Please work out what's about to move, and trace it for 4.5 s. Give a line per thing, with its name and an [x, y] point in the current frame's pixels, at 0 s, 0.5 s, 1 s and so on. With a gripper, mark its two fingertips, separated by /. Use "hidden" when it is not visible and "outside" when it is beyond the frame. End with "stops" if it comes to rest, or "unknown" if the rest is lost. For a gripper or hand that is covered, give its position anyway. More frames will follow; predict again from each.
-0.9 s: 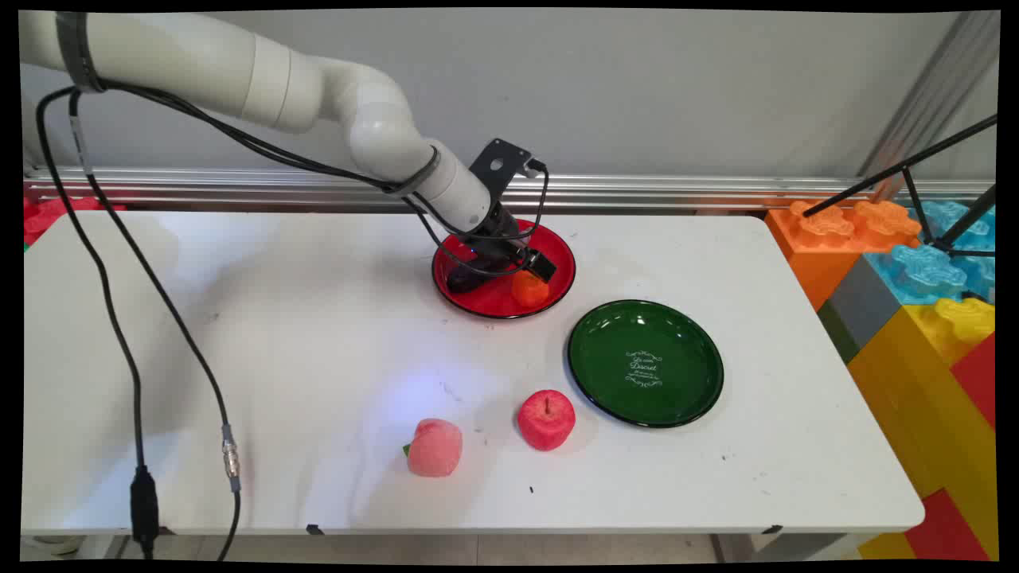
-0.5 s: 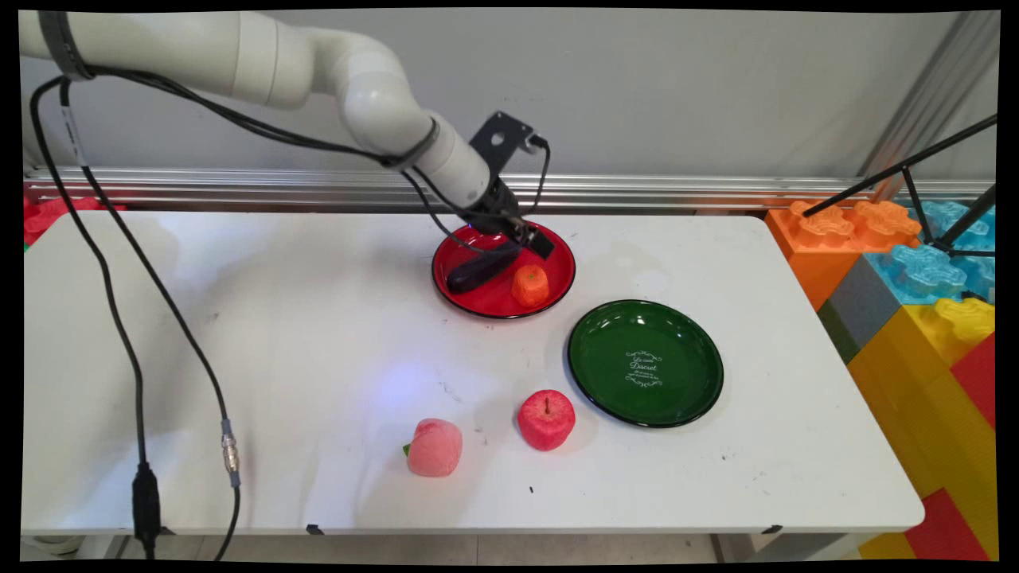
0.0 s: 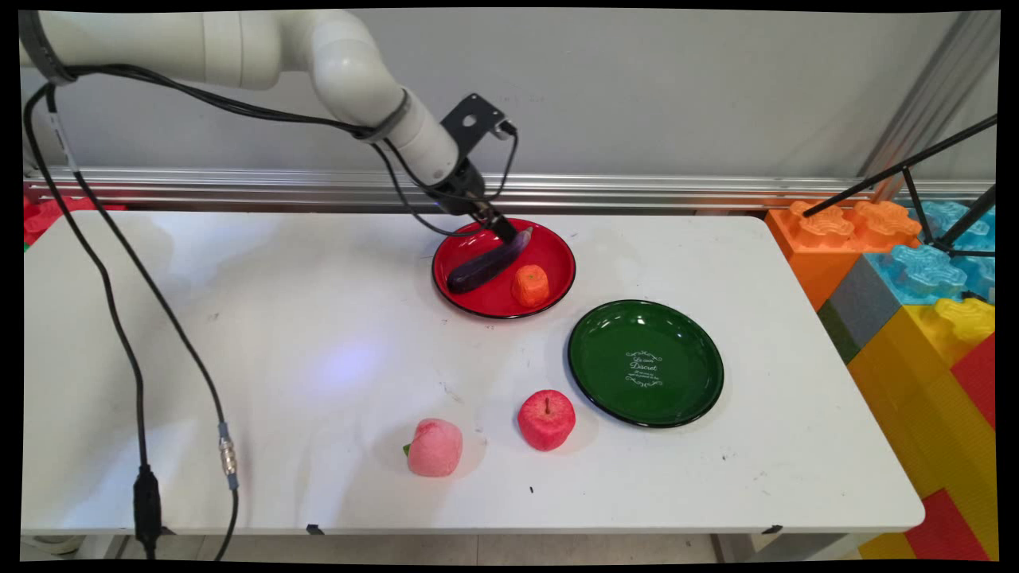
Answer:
purple eggplant: [487, 264] [487, 264] [487, 264] [488, 261] [495, 253] [513, 225] [502, 250] [451, 326] [435, 356] [433, 363]
black robot gripper: [511, 240]/[492, 221] [493, 261]/[474, 238] [481, 277]/[463, 255] [472, 276]/[465, 259] [476, 269]/[470, 251] [485, 242]/[485, 224] [457, 267]/[471, 244] [408, 338]/[425, 312] [396, 366]/[412, 340] [393, 378]/[417, 339]

